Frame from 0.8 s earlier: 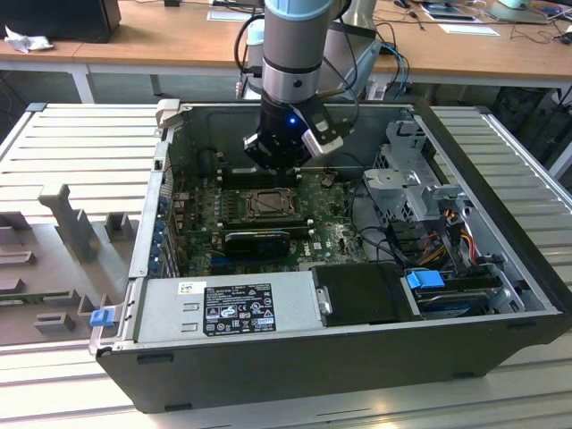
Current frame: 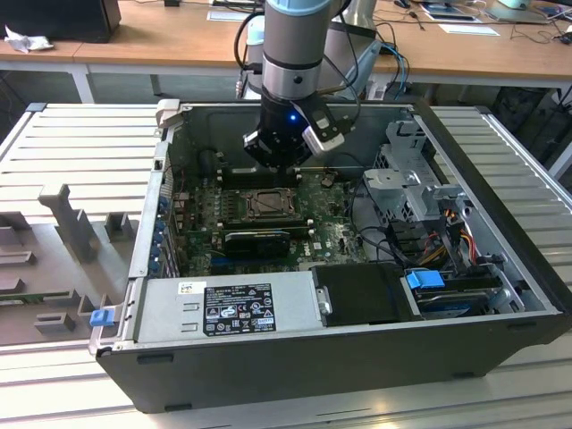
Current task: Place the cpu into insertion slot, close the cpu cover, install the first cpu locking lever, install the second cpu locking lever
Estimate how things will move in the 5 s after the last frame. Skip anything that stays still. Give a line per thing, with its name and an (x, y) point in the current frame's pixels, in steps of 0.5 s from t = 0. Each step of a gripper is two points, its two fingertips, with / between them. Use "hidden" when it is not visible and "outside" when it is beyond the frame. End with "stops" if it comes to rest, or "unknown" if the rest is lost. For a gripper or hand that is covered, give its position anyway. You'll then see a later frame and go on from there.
gripper: (280, 182)/(279, 182) (280, 184)/(280, 184) (280, 186)/(280, 186) (281, 191)/(281, 191) (282, 198)/(282, 198) (278, 208)/(278, 208) (263, 210)/(263, 210) (261, 216)/(260, 216) (256, 215)/(256, 215) (252, 216)/(252, 217) (249, 217)/(249, 217)

